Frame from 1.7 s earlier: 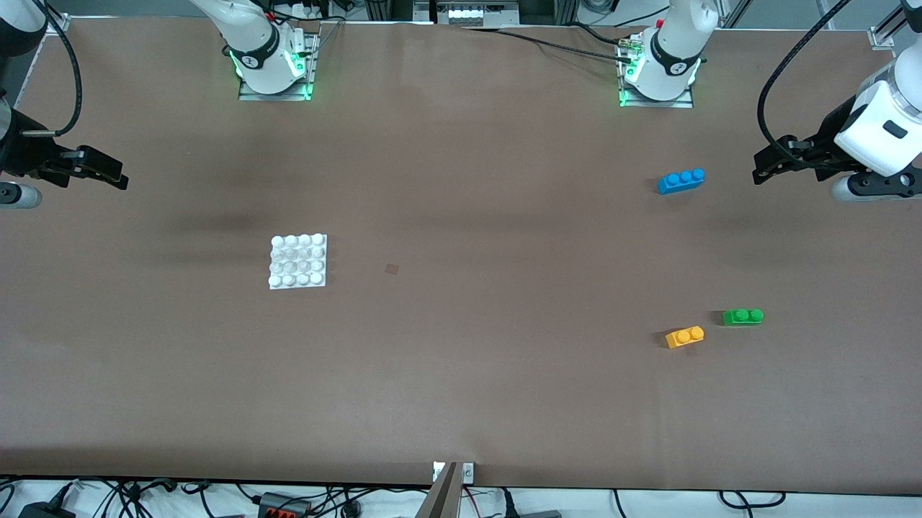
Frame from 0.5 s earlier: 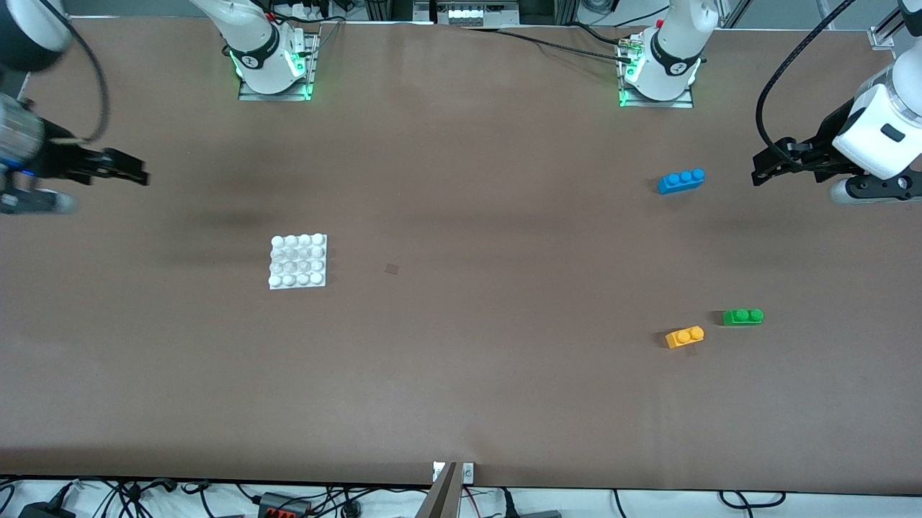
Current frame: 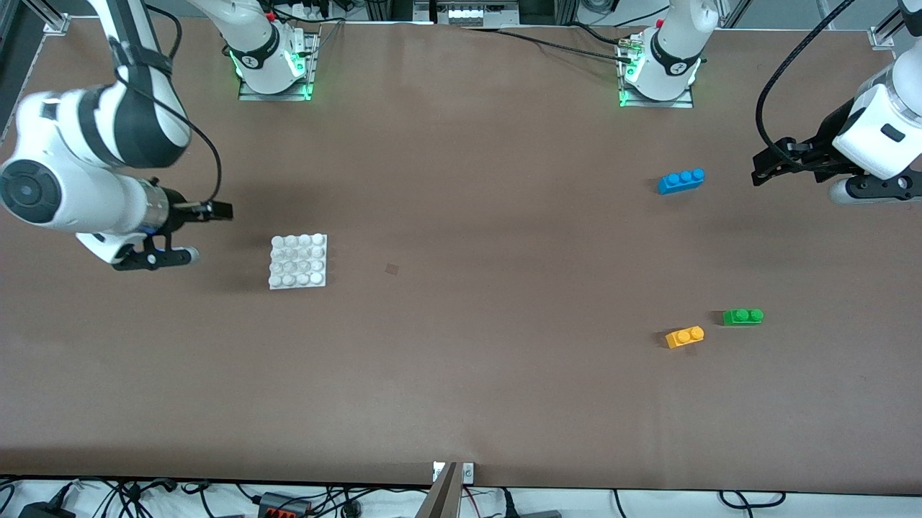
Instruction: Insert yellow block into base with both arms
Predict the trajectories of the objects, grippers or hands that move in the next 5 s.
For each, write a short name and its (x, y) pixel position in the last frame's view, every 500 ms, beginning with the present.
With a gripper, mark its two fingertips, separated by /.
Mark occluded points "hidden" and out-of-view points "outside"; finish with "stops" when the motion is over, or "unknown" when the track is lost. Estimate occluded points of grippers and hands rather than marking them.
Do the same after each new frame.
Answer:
white studded base: (298, 260) (298, 260) (298, 260) (309, 259) (353, 256) (416, 255) (466, 253) (490, 253) stops
yellow block: (686, 337) (686, 337) (686, 337) (686, 337) (686, 337) (686, 337) (686, 337) (686, 337) (686, 337) (682, 336) (665, 325)
robot's left gripper: (755, 181)/(812, 178) (753, 197)/(808, 193) (737, 247)/(788, 242) (704, 295)/(748, 290) (687, 324)/(726, 317) (680, 339)/(718, 332) (674, 340)/(711, 333) (670, 341)/(706, 334) (671, 341)/(699, 336) (668, 341)/(694, 336) (653, 330)/(680, 328)
robot's right gripper: (182, 218)/(226, 215) (237, 251)/(274, 251) (262, 259)/(297, 260) (282, 256)/(315, 257) (327, 253)/(357, 252) (397, 249)/(425, 252) (440, 252)/(469, 252) (462, 248)/(494, 249) (435, 243)/(472, 245) (342, 240)/(386, 244) (182, 186)/(235, 193)

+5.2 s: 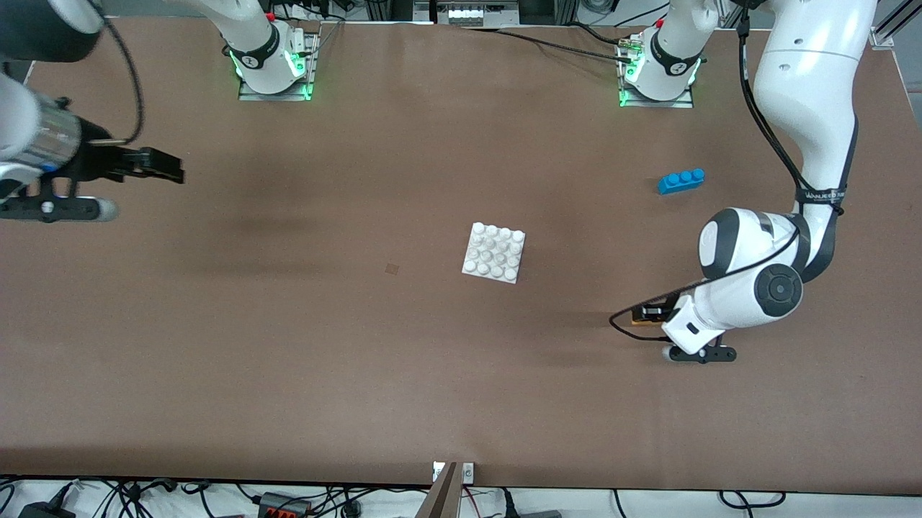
yellow block: (651, 315) (589, 282) hidden hidden (503, 242) stops
robot's left gripper: (635, 317)/(663, 317) (571, 279)/(599, 284) (513, 251)/(542, 258) (493, 240)/(520, 248) (484, 236)/(510, 243) (487, 240)/(512, 246) stops
robot's right gripper: (125, 177)/(180, 177) (75, 155)/(130, 152) (70, 165)/(129, 160) (85, 171)/(145, 164) stops

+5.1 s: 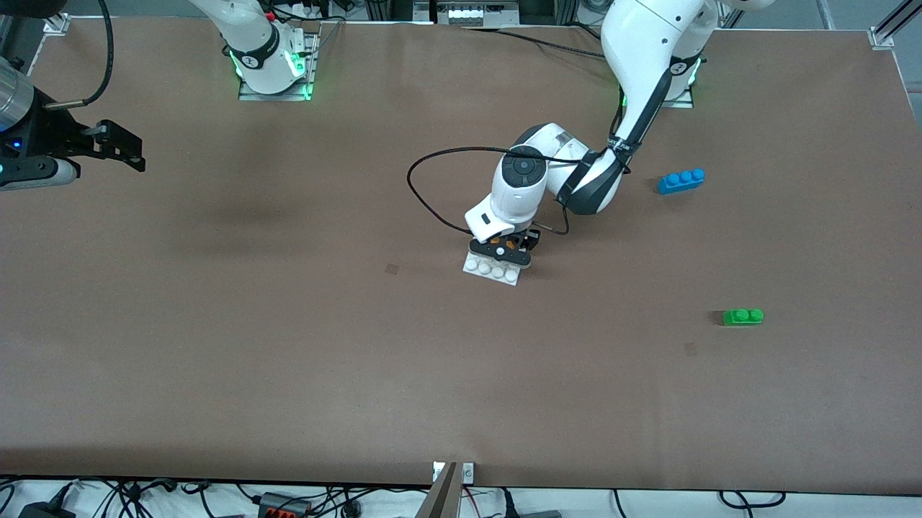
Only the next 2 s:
robot's left gripper: (488, 241)/(514, 248) (486, 234)/(511, 242) (497, 238)/(534, 247) (599, 270)/(644, 273) (728, 257)/(775, 250)

